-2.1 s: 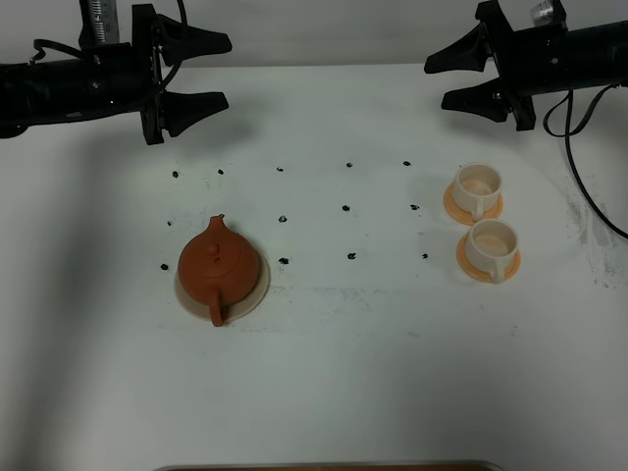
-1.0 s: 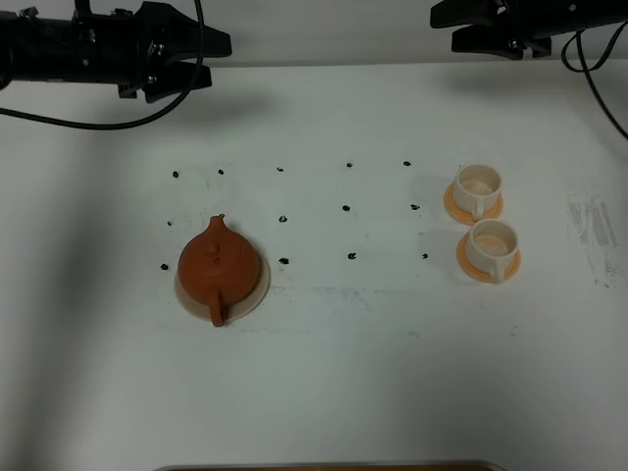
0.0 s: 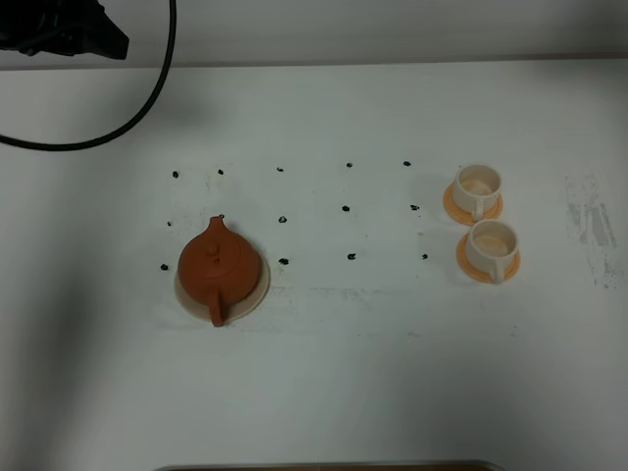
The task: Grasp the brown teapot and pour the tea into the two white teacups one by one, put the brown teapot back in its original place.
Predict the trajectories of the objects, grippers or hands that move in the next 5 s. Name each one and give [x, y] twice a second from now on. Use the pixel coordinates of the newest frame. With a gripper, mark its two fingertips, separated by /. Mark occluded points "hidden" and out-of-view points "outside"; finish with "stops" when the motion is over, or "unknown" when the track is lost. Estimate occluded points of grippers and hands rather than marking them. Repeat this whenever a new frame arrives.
left gripper: [128, 47]/[82, 47] outside outside outside [102, 270]/[112, 241] [81, 275]/[73, 251] [91, 282]/[83, 262] [110, 320]/[102, 299] [178, 304]/[148, 301] [245, 281]/[204, 300] [242, 264]/[200, 294]

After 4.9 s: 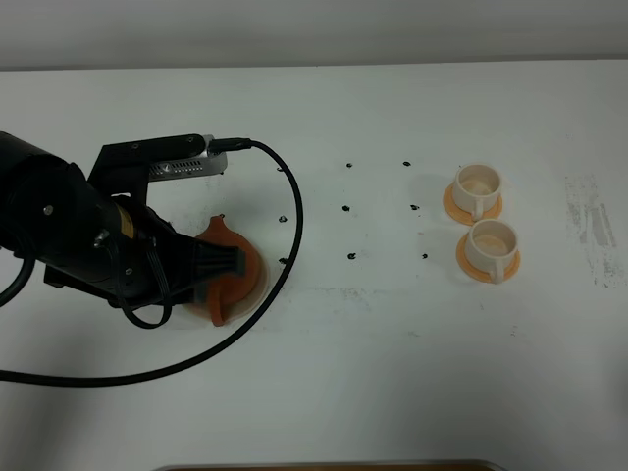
brown teapot: [219, 268] [219, 268] [219, 268] [219, 268] [219, 268] [219, 268] [218, 269] [218, 266] [215, 232] [254, 179] [334, 144]
left gripper: [242, 262]/[200, 293] [241, 274]/[198, 300] [240, 286]/[196, 306] [237, 292]/[192, 311] [235, 292]/[191, 309] [236, 295]/[198, 308] [224, 303]/[205, 310] [219, 303]/[206, 305] [209, 271]/[198, 270] [230, 219]/[220, 214] [295, 178]/[287, 170]

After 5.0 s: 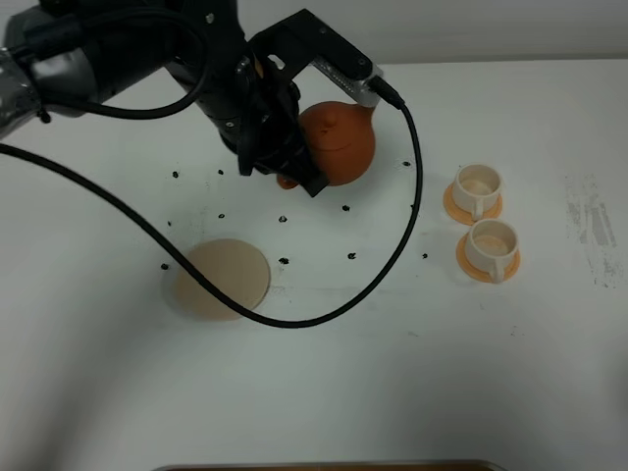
brown teapot: [334, 144] [404, 159] [425, 164] [429, 185] [431, 194] [434, 197] [434, 198] [438, 194] [441, 192] [443, 190] [445, 190]
left gripper: [295, 178]/[287, 170] [360, 179]/[354, 171] [376, 174]/[373, 164] [380, 188]/[380, 178] [382, 193]/[383, 183] [386, 192]/[387, 182] [387, 188]/[389, 178] [393, 180]/[396, 171] [396, 177]/[400, 167] [400, 173]/[404, 164] [404, 171]/[408, 162]

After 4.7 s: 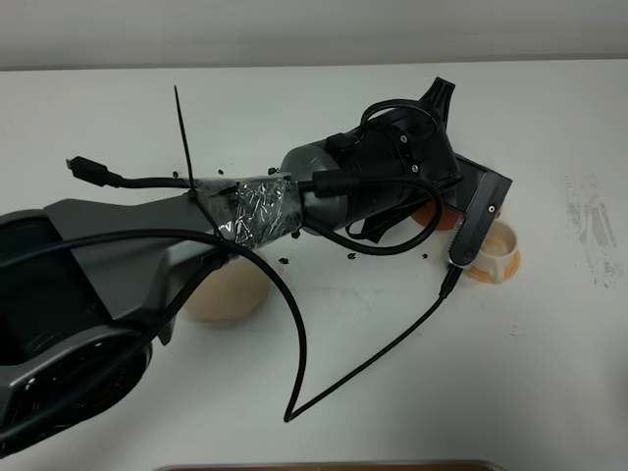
brown teapot: [444, 189] [446, 190] [446, 194] [449, 194] [457, 193] [461, 191] [461, 188] stops
left gripper: [401, 172]/[405, 163] [406, 171]/[410, 162] [408, 173]/[413, 164] [414, 171]/[420, 162] [422, 169]/[428, 160] [427, 167]/[434, 159] [428, 163]/[435, 156] [429, 159]/[436, 152] stops

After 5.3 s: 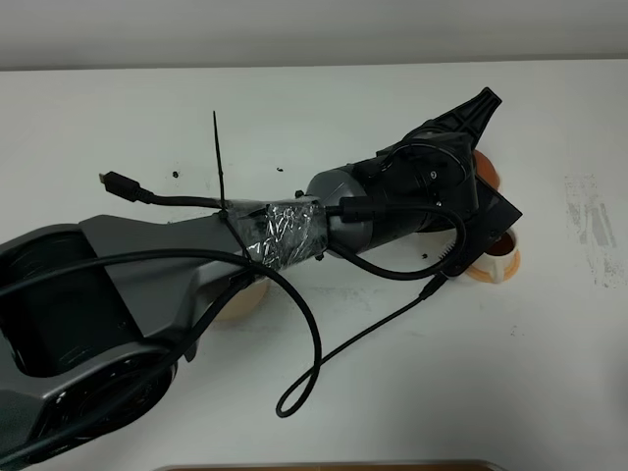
brown teapot: [460, 186] [455, 183] [446, 200] [438, 216] [426, 238] [412, 264] [404, 268] [402, 257] [400, 216] [408, 185] [416, 155]
left gripper: [429, 161]/[436, 153] [418, 161]/[424, 152] [403, 186]/[407, 176] [388, 211]/[390, 200] [376, 241]/[375, 231] [365, 275]/[363, 265] [357, 283]/[354, 273] [355, 272]/[352, 262] [354, 229]/[351, 219] [362, 194]/[360, 184] [371, 159]/[369, 149]

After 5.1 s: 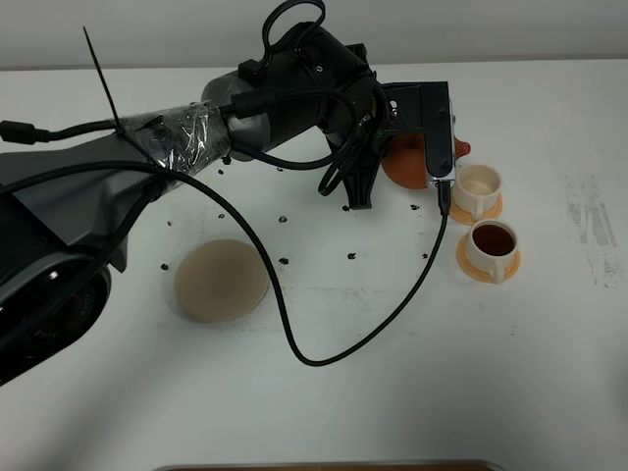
brown teapot: [417, 150] [419, 147] [423, 143] [428, 141] [425, 145] [424, 142] [425, 141] [427, 143] [429, 145] [433, 145] [438, 141]
left gripper: [372, 153]/[371, 143] [374, 147]/[374, 137] [378, 142]/[379, 132] [383, 138]/[384, 128] [381, 138]/[382, 128] [381, 132]/[383, 122] [384, 129]/[387, 120] [388, 129]/[391, 119] [393, 128]/[396, 119] [398, 125]/[403, 117] [404, 121]/[409, 113]

